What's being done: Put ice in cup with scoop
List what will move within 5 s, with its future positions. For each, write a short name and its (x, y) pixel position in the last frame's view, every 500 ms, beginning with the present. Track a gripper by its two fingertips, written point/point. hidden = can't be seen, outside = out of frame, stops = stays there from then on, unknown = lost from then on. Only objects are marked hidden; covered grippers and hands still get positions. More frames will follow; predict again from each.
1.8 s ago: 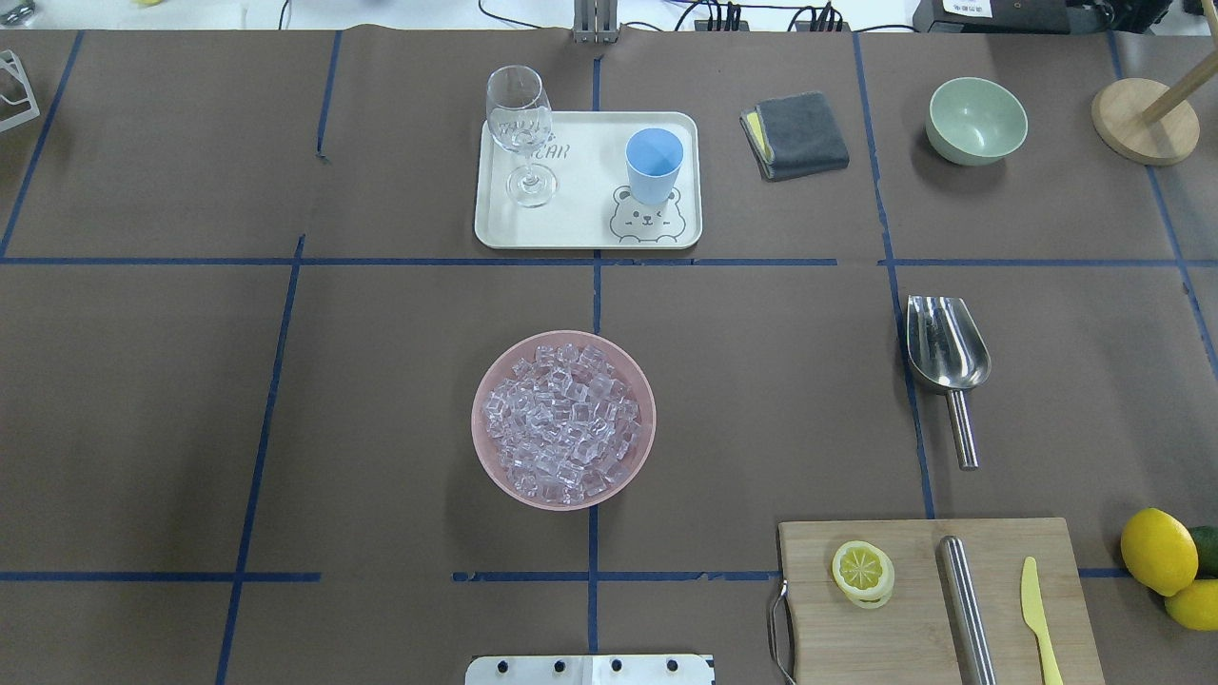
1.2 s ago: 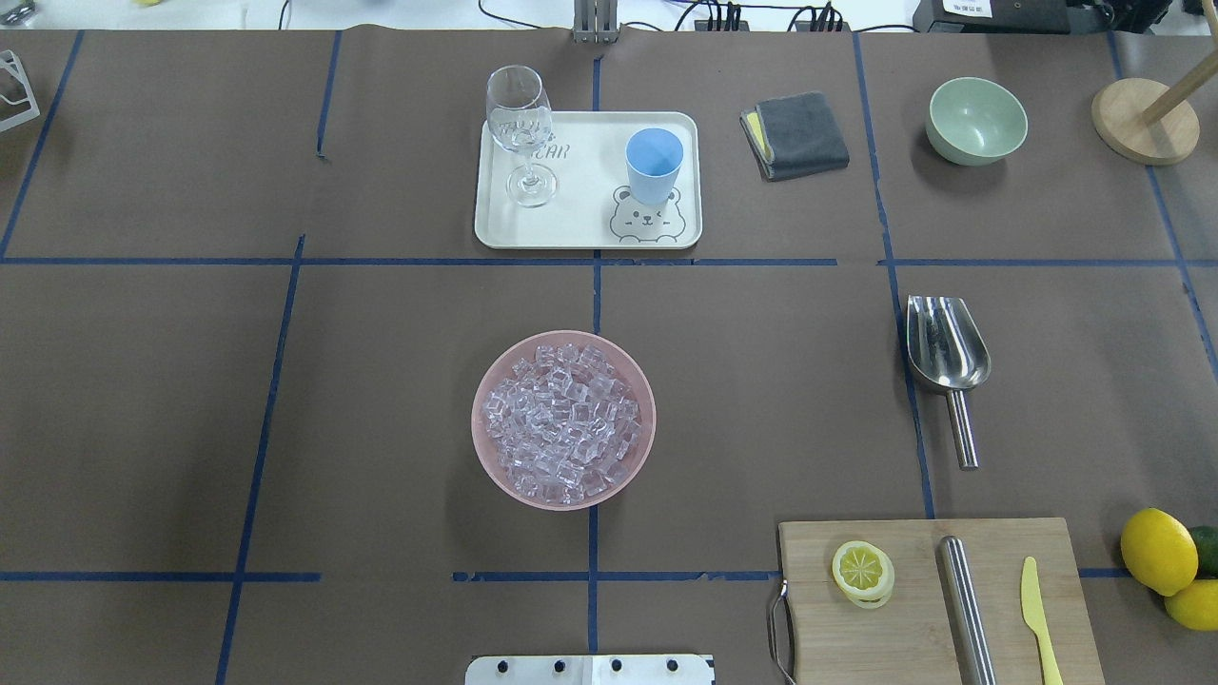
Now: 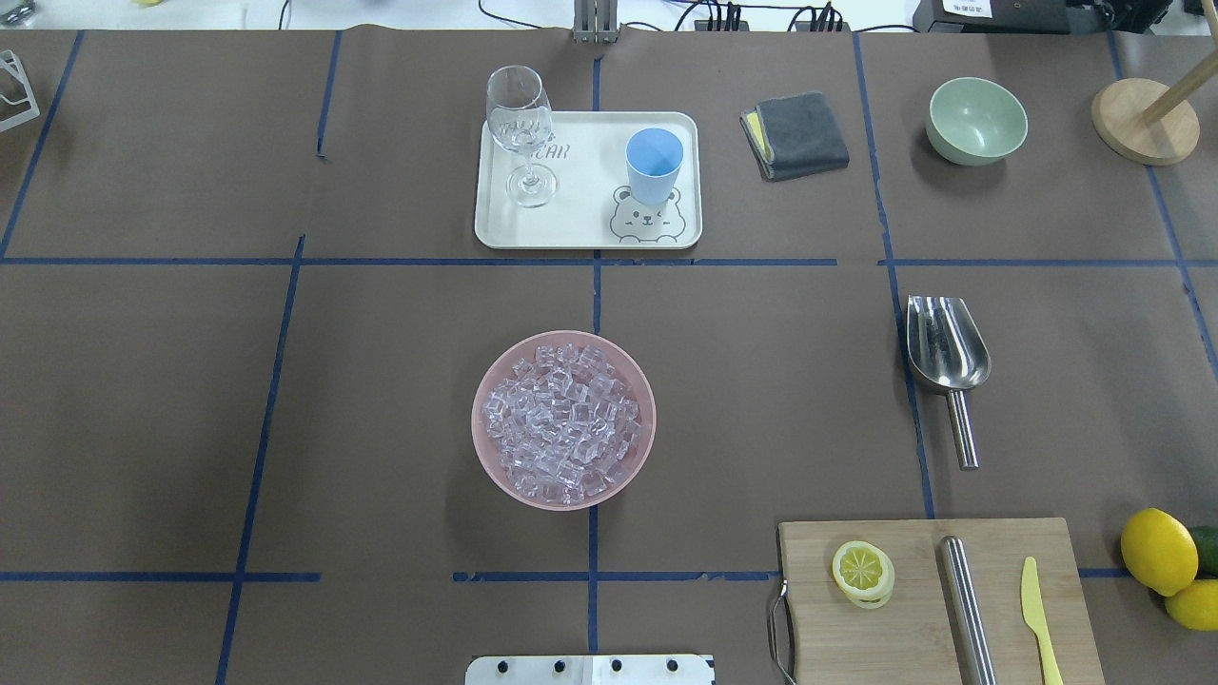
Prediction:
robot's left gripper: outside outside outside (10, 145)/(53, 199) (219, 222)/(243, 281) (380, 313)/(396, 377) (467, 384)/(468, 455) (480, 395)/(473, 467) (488, 400)/(482, 472) stops
robot's right gripper: outside outside outside outside (1214, 240)/outside (1190, 242)/outside (1171, 244)/outside (1165, 242)/outside (1102, 259)/(1172, 253) (1004, 314)/(1078, 319) (976, 372)/(1054, 373)

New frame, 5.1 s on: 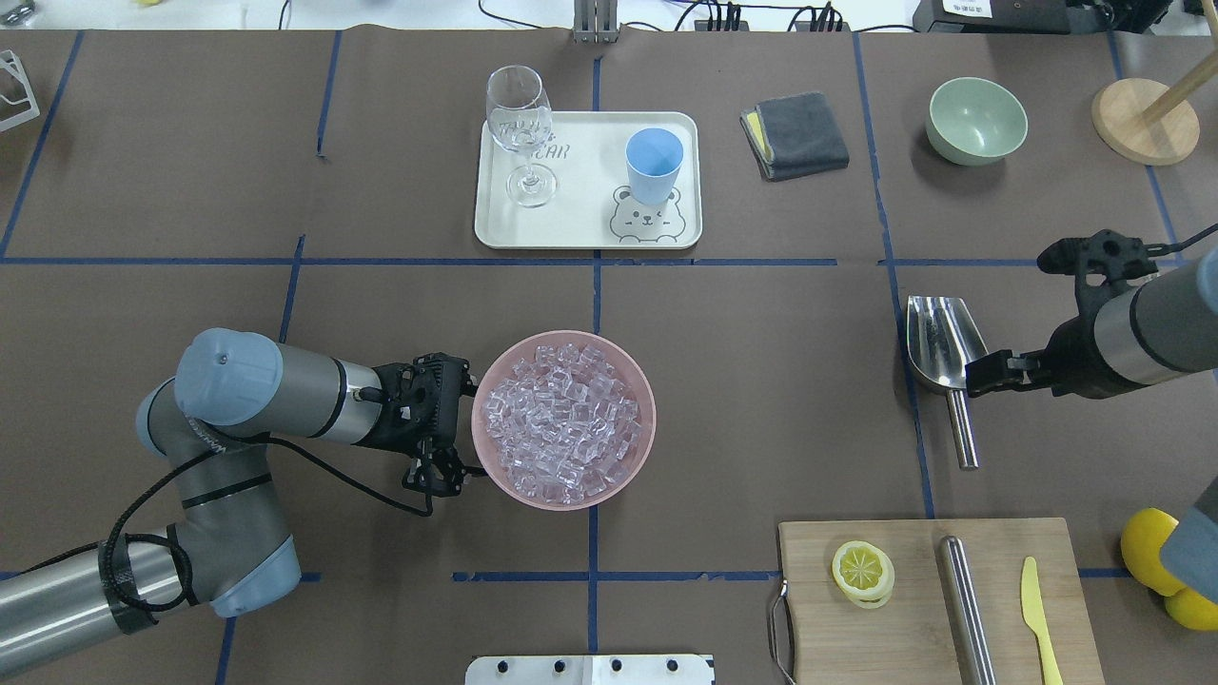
metal scoop: (948, 363) (948, 363) (948, 363) (933, 363) (933, 362) (919, 326) (863, 286) (812, 282) (779, 313) (747, 364) (712, 400)
robot's right gripper: (972, 386)/(1049, 384) (949, 436)/(1023, 430) (934, 445)/(1000, 439) (939, 449)/(967, 446) (943, 452)/(960, 451) (947, 425)/(965, 421) (896, 378)/(915, 371) (869, 363)/(883, 348) (862, 387)/(874, 372) (835, 447)/(849, 430) (790, 497)/(807, 482)

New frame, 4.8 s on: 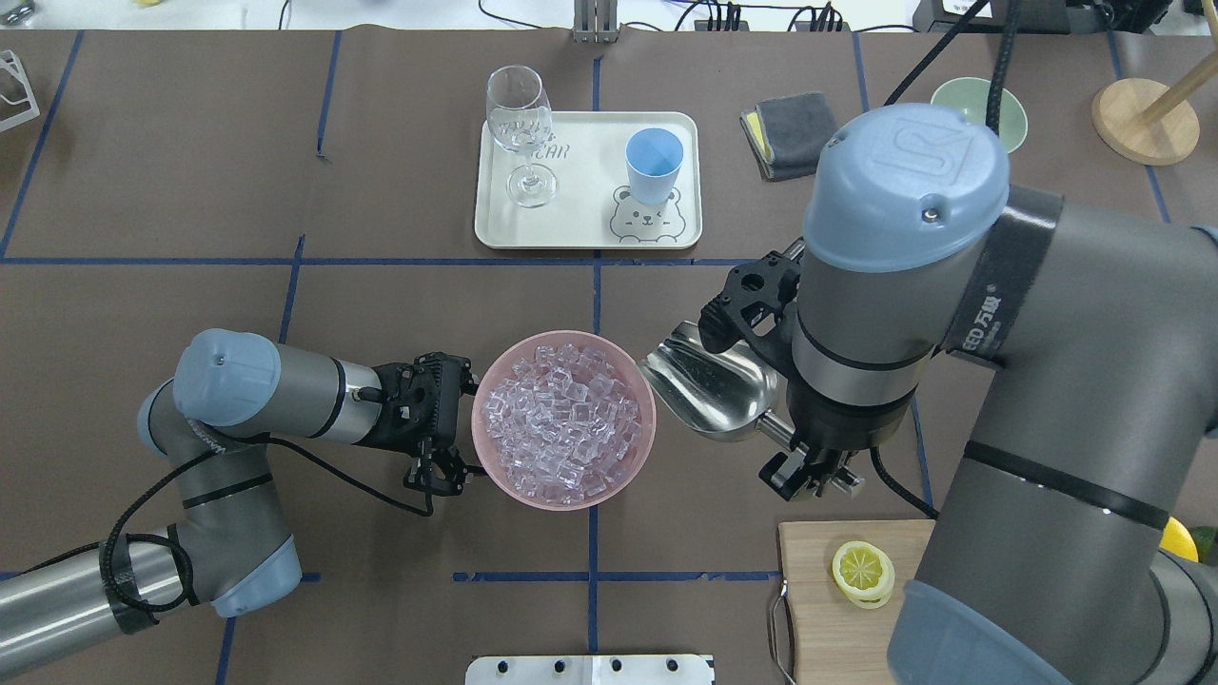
metal scoop: (731, 394) (677, 411) (636, 426) hidden hidden hidden hidden hidden hidden (590, 438) (595, 441)
robot's right gripper: (810, 488)/(826, 472) (749, 494)/(766, 478) (729, 490)/(743, 472) (745, 506)/(759, 486) (725, 507)/(739, 488) (727, 510)/(739, 490) (727, 523)/(739, 503) (707, 515)/(718, 496) (690, 505)/(700, 487) stops

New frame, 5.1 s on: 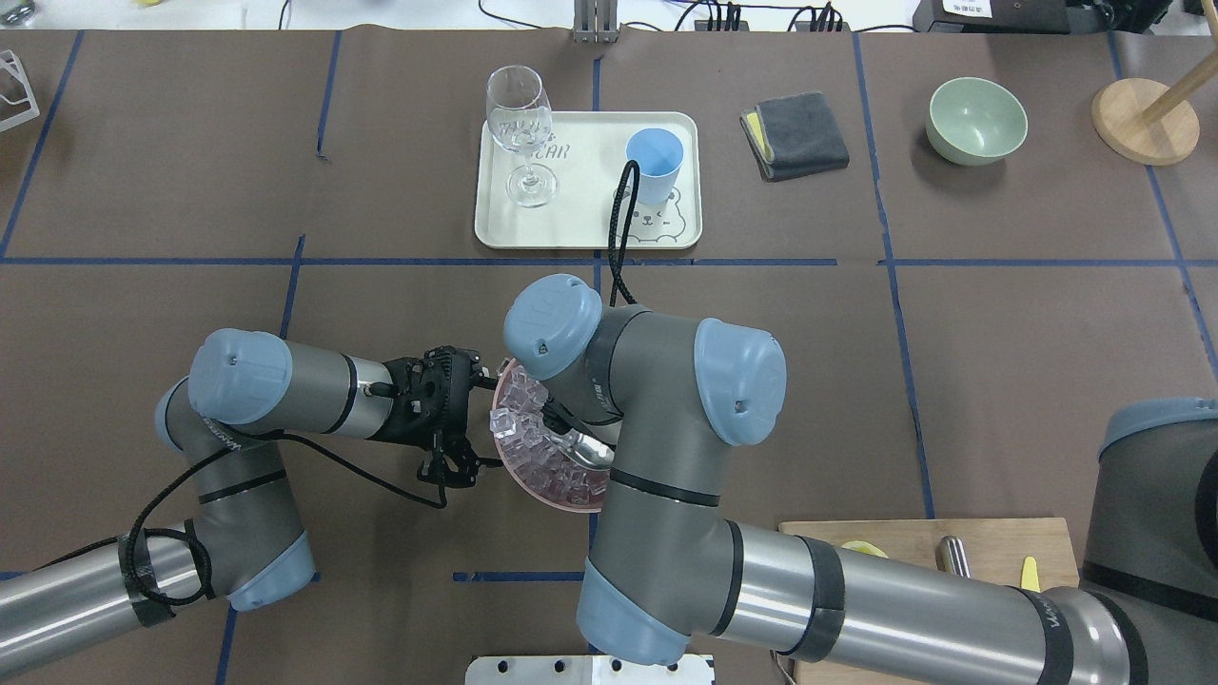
metal scoop: (596, 441) (601, 441) (600, 433) (602, 421) (609, 410) (615, 404) (619, 403) (623, 398) (628, 388) (636, 351) (656, 286)
robot's right gripper: (696, 497)/(704, 480) (698, 493)/(706, 477) (702, 493)/(711, 477) (693, 483)/(703, 466) (696, 466)/(707, 449) (699, 462)/(710, 445) (705, 461)/(716, 444) (710, 460)/(721, 442) (708, 451)/(720, 434) (709, 433)/(721, 417) (732, 372)/(748, 359)

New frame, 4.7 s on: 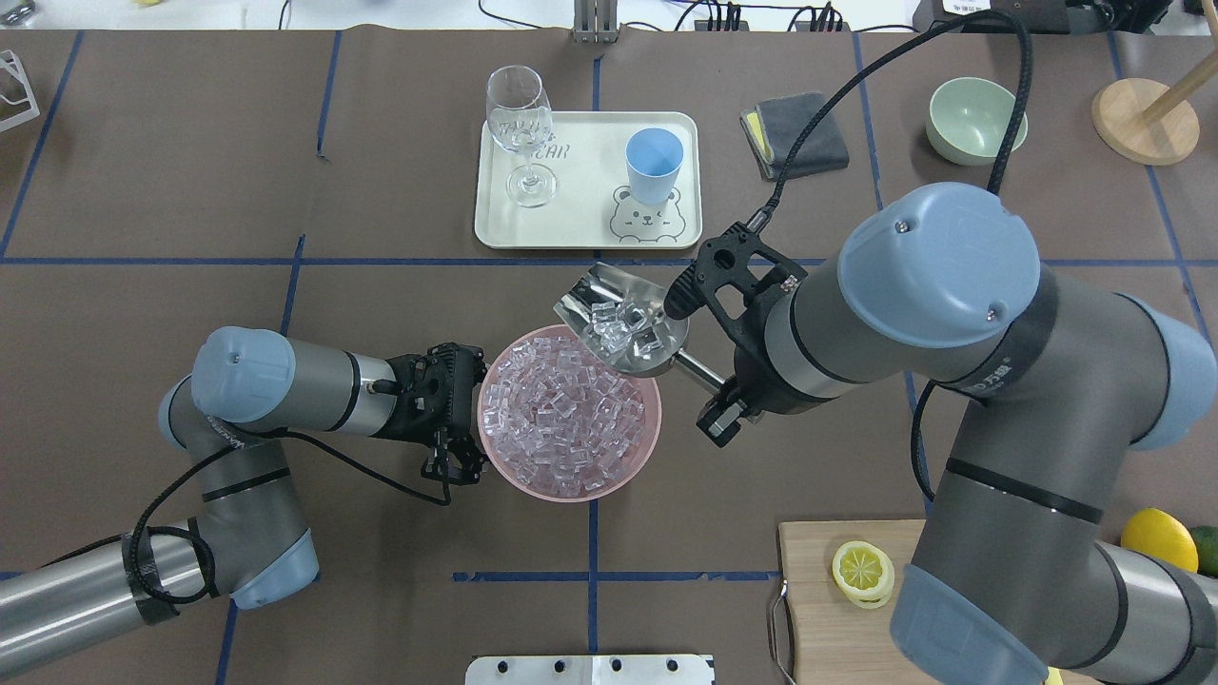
metal scoop: (639, 333) (666, 258) (693, 183) (698, 151) (698, 164) (691, 164) (687, 165) (688, 165) (698, 158) (758, 169) (815, 179)
robot's left gripper: (509, 386)/(507, 458) (510, 387)/(507, 459) (510, 387)/(508, 459) (510, 387)/(508, 459) (510, 387)/(508, 459) (510, 387)/(508, 459) (511, 387)/(508, 459) (511, 387)/(509, 459) (510, 378)/(508, 450) (471, 324)/(475, 394) (387, 243)/(397, 310)
robot's right gripper: (714, 412)/(728, 397) (741, 343)/(758, 332) (731, 257)/(750, 250) (718, 218)/(736, 212) (722, 233)/(740, 227) (712, 232)/(730, 226) (716, 231)/(735, 224) (718, 228)/(736, 221) (729, 212)/(749, 205) (798, 229)/(817, 222) (850, 249)/(870, 242)

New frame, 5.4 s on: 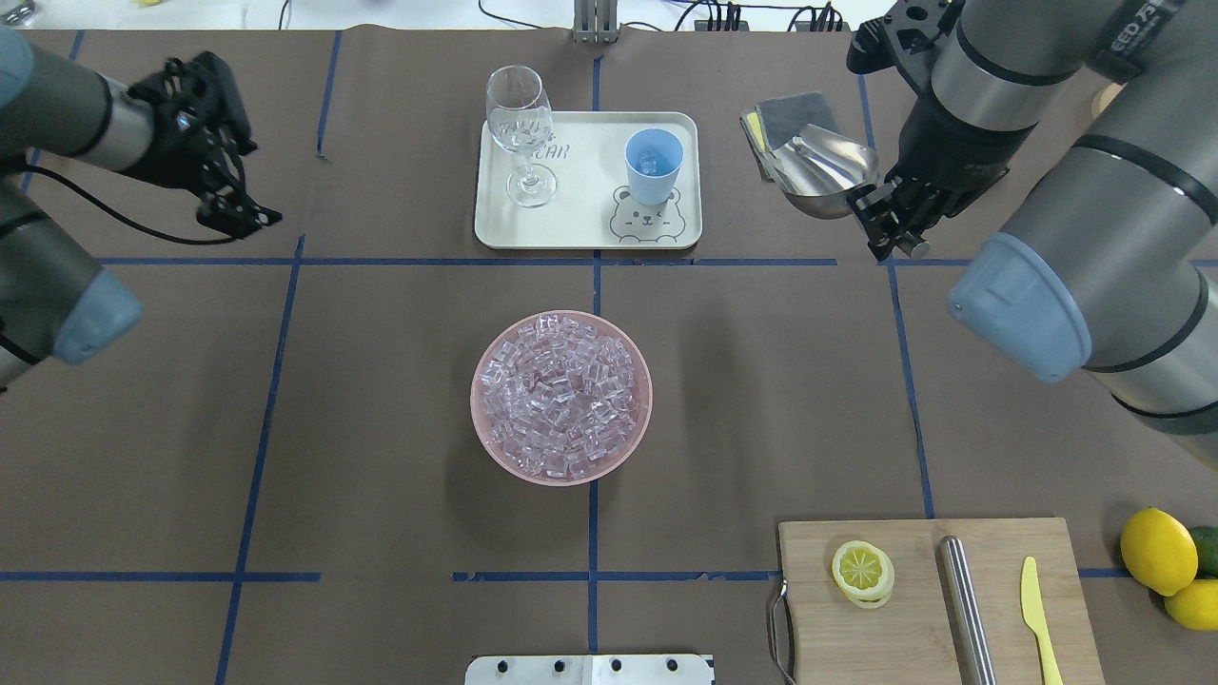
metal scoop: (837, 183) (879, 188) (912, 199) (967, 232) (999, 250) (1013, 256) (991, 281) (957, 312) (956, 334) (961, 353) (965, 365)
robot's left gripper: (272, 161)/(292, 227) (35, 76)/(85, 132) outside outside outside outside outside stops
robot's right gripper: (874, 254)/(893, 247) (919, 260)/(937, 254) (977, 280)/(996, 273) (1020, 309)/(1039, 303) (1041, 325)/(1060, 320) (1046, 332)/(1064, 328) (1006, 349)/(1024, 347) (969, 390)/(987, 389) (961, 415)/(978, 414) (975, 434)/(992, 434) (965, 451)/(981, 451)

